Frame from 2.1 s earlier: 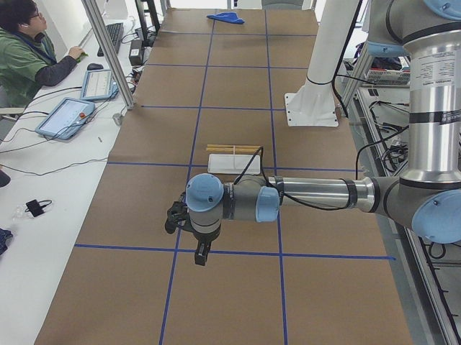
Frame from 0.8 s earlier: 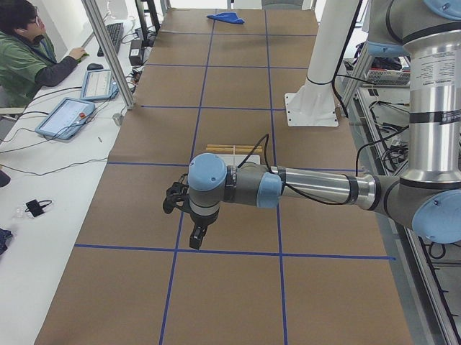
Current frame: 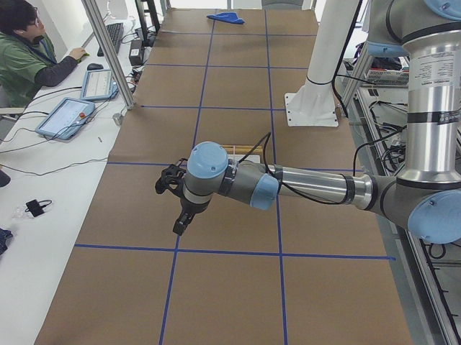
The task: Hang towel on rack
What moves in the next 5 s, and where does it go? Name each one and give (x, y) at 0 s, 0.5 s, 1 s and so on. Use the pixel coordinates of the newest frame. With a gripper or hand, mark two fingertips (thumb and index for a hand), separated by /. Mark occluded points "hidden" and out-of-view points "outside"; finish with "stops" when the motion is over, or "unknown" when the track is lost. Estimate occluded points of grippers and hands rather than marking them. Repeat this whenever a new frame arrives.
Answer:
robot's right gripper: outside outside (230, 5)/outside (230, 12)/(228, 3) (231, 18)/(228, 10) (229, 21)/(226, 12) (226, 21)/(223, 13) (225, 23)/(222, 15) (225, 22)/(223, 17) stops

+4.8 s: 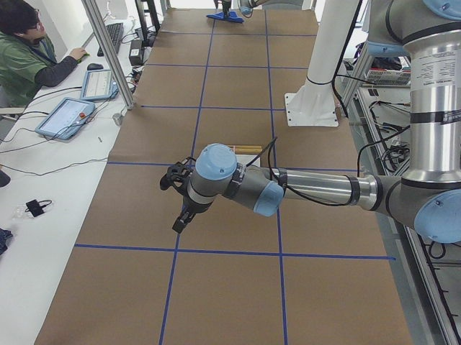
blue towel: (225, 17) (217, 19) (209, 20) (201, 23) (199, 33) (196, 43) (204, 54) (211, 65) (216, 71) (218, 75) (219, 78)
robot's left gripper: (180, 228)/(196, 207) (180, 227)/(196, 206) (179, 226)/(196, 205) (170, 208)/(185, 187) (169, 174)/(181, 152) (177, 136)/(179, 114) (191, 105)/(185, 86) (201, 94)/(192, 77) (212, 89)/(203, 73) (217, 84)/(208, 70) (215, 81)/(209, 71)
robot's right gripper: (224, 20)/(224, 20) (219, 18)/(219, 17) (210, 15)/(210, 15) (198, 13)/(198, 13) (195, 19)/(195, 19) (192, 32)/(192, 32) (196, 43)/(196, 43) (206, 52)/(206, 52) (210, 59)/(210, 59) (211, 61)/(211, 61) (214, 62)/(214, 62)

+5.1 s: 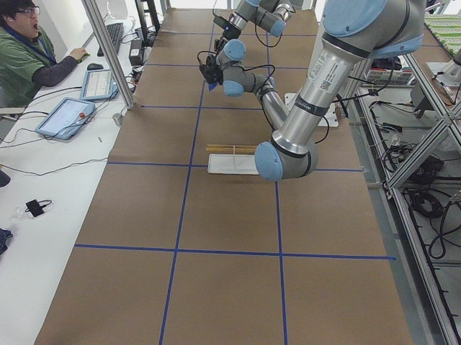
blue towel: (219, 78) (219, 83) (220, 88) (220, 93) (223, 99) (223, 113) (223, 126) (216, 141) (212, 153) (213, 159) (215, 164)
person's right hand: (82, 52)/(86, 53) (82, 52)/(86, 53) (82, 52)/(86, 53) (82, 52)/(86, 53) (82, 52)/(86, 53) (82, 51)/(86, 53) (82, 51)/(86, 53) (81, 51)/(85, 52) (75, 53)/(79, 54) (62, 59)/(67, 58) (50, 64)/(55, 61)
robot's left gripper: (215, 81)/(209, 72) (212, 76)/(212, 76) (213, 73)/(213, 73) (213, 73)/(213, 73) (217, 77)/(217, 77) (224, 96)/(224, 96) (219, 115)/(219, 115) (207, 135)/(208, 135) (215, 157)/(215, 156) (217, 160)/(222, 153) (209, 170)/(219, 151)
robot's right gripper: (215, 62)/(214, 62) (215, 62)/(215, 62) (217, 61)/(216, 60) (218, 55)/(213, 50) (207, 47)/(203, 40) (202, 38)/(198, 30) (201, 25)/(195, 19) (203, 14)/(197, 9) (210, 12)/(205, 6) (212, 11)/(207, 6) (216, 12)/(212, 6)

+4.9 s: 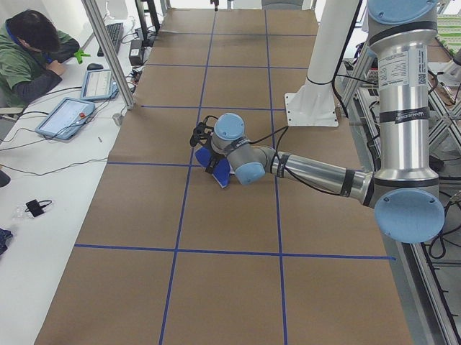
person's right hand: (50, 64)/(55, 61) (49, 63)/(54, 60) (54, 63)/(59, 59) (63, 63)/(69, 60) (55, 57)/(60, 54) (45, 51)/(48, 47) (44, 48)/(47, 45) (59, 53)/(63, 51) (69, 58)/(74, 57) (72, 62)/(77, 62) (74, 65)/(79, 65)
robot's left gripper: (211, 167)/(221, 149) (197, 195)/(209, 176) (197, 242)/(206, 218) (202, 263)/(207, 237) (204, 259)/(209, 232) stops
robot's right gripper: (215, 12)/(211, 6) (221, 11)/(217, 4) (223, 11)/(220, 5) (224, 11)/(220, 5) (224, 11)/(220, 5) (224, 11)/(220, 5) (225, 12)/(221, 5) (224, 14)/(219, 7) (217, 10)/(213, 3) (221, 8)/(218, 1) (224, 9)/(221, 2)

